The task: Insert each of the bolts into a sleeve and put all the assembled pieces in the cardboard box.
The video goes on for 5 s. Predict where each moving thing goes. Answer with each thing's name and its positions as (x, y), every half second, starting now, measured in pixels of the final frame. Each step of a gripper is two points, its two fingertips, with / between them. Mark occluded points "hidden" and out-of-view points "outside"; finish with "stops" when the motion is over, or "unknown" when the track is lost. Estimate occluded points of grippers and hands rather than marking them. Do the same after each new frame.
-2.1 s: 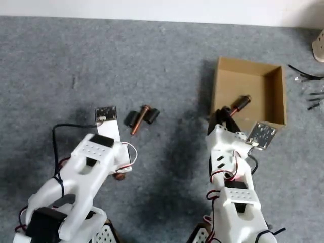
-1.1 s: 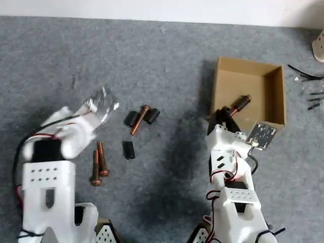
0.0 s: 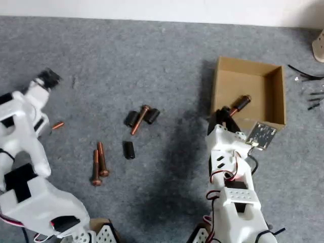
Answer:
copper bolt: (47, 132) (47, 132) (47, 134) (48, 137) (48, 139) (55, 122) (62, 105) (78, 102) (92, 97) (112, 94) (136, 102)
black sleeve: (225, 112) (225, 112) (225, 112) (225, 112) (225, 112) (227, 109) (228, 106) (216, 104) (176, 109) (142, 120) (150, 116)
left gripper: (42, 128)/(51, 133) (51, 123)/(59, 133) (50, 127)/(54, 136) (48, 130)/(50, 139) (47, 134)/(46, 143) (53, 119)/(55, 121) (58, 103)/(65, 100) (74, 100)/(82, 95) (88, 96)/(95, 91) (107, 94)/(116, 89) (130, 102)/(140, 99)
right gripper: (219, 111)/(229, 113) (219, 111)/(229, 113) (219, 111)/(229, 113) (219, 111)/(229, 113) (219, 111)/(229, 113) (220, 108)/(231, 110) (222, 105)/(232, 107) (209, 103)/(220, 106) (170, 110)/(182, 109) (135, 126)/(150, 117) (144, 122)/(155, 109)

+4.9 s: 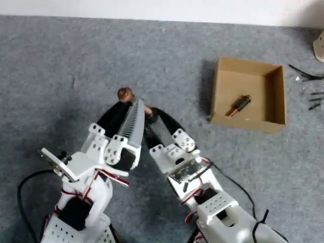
copper bolt: (135, 101) (139, 106) (144, 111) (149, 113) (167, 109) (194, 101) (221, 94) (236, 90) stops
black sleeve: (150, 116) (150, 117) (151, 117) (151, 117) (167, 111) (195, 102) (222, 91) (238, 85) stops
left gripper: (129, 101)/(139, 98) (133, 105)/(144, 104) (136, 107)/(149, 108) (134, 108)/(162, 115) (114, 108)/(136, 109) (101, 110)/(111, 104) (100, 113)/(106, 110) (99, 114)/(104, 113) (99, 114)/(104, 113) (99, 114)/(104, 113) (99, 115)/(104, 110)
right gripper: (144, 122)/(154, 109) (145, 123)/(155, 110) (146, 124)/(157, 111) (146, 123)/(158, 110) (162, 114)/(175, 105) (189, 101)/(202, 99) (217, 90)/(228, 92) (234, 82)/(246, 89) (234, 77)/(250, 84) (223, 70)/(240, 74) (197, 80)/(215, 79)

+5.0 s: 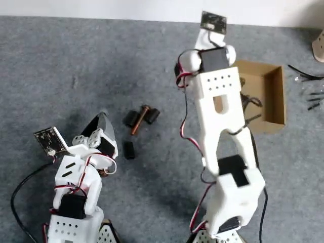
left gripper: (99, 115)/(104, 110) (99, 115)/(104, 110) (99, 115)/(104, 110) (99, 115)/(104, 111) (85, 114)/(90, 111) (74, 113)/(78, 111) (62, 114)/(66, 113) (54, 116)/(58, 114) (48, 115)/(52, 114) (45, 115)/(49, 113) (45, 114)/(49, 113)
right gripper: (197, 80)/(215, 79) (199, 92)/(217, 91) (205, 107)/(222, 105) (187, 125)/(203, 119) (163, 134)/(177, 125) (134, 143)/(147, 132) (123, 150)/(135, 139) (121, 153)/(134, 143) (122, 154)/(134, 145) (121, 151)/(132, 144) (125, 144)/(135, 136)

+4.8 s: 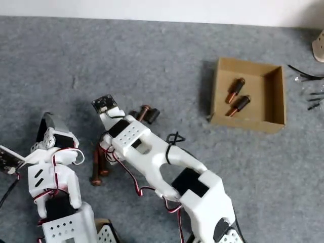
black sleeve: hidden hidden (164, 131) (188, 135) (196, 129) (201, 126) (205, 124) (205, 124) (206, 124) stops
left gripper: (45, 114)/(49, 113) (45, 114)/(49, 113) (78, 113)/(84, 110) (103, 127)/(108, 126) (100, 139)/(109, 138) (97, 147)/(107, 146) (95, 155)/(106, 153) (96, 159)/(107, 157) (96, 159)/(105, 158) (88, 151)/(93, 153) (67, 138)/(69, 144)
right gripper: (120, 148)/(130, 140) (133, 138)/(143, 130) (160, 137)/(171, 130) (183, 140)/(195, 138) (191, 134)/(203, 133) (195, 130)/(207, 129) (198, 127)/(211, 127) stops

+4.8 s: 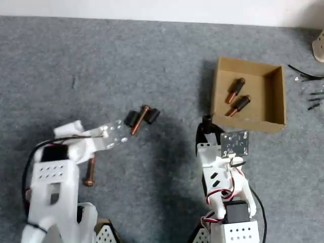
copper bolt: hidden hidden (50, 129) (49, 128) (49, 128) (49, 127) (48, 125) (47, 123) (47, 121) (47, 123) (48, 129)
left gripper: (74, 141)/(76, 147) (56, 134)/(58, 140) (44, 128)/(49, 134) (44, 123)/(51, 131) (47, 121)/(49, 134) (49, 119)/(45, 136) (44, 115)/(40, 134) (38, 110)/(36, 131) (37, 113)/(37, 132) (40, 119)/(41, 133) (40, 125)/(40, 134)

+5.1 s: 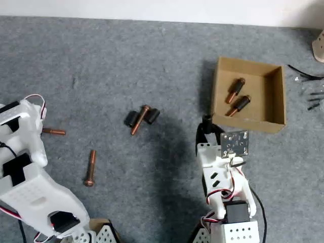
black sleeve: (207, 124) (207, 124) (206, 123) (181, 132) (156, 141) (155, 137) (159, 132) stops
copper bolt: (48, 131) (62, 130) (76, 129) (99, 121) (122, 114) (134, 116) (142, 119) (141, 114) (141, 113) (145, 115) (145, 115)
left gripper: (40, 127)/(39, 134) (54, 124)/(57, 125) (67, 121)/(74, 115) (89, 114)/(98, 109) (112, 107)/(122, 103) (124, 109)/(135, 106) (132, 112)/(144, 109) (131, 107)/(143, 105) (130, 106)/(143, 104) (136, 108)/(148, 106) (136, 108)/(148, 106)
right gripper: (200, 127)/(213, 127) (200, 126)/(213, 126) (199, 125)/(212, 125) (176, 136)/(187, 132) (153, 146)/(163, 139) (151, 144)/(161, 135) (154, 139)/(165, 130) stops

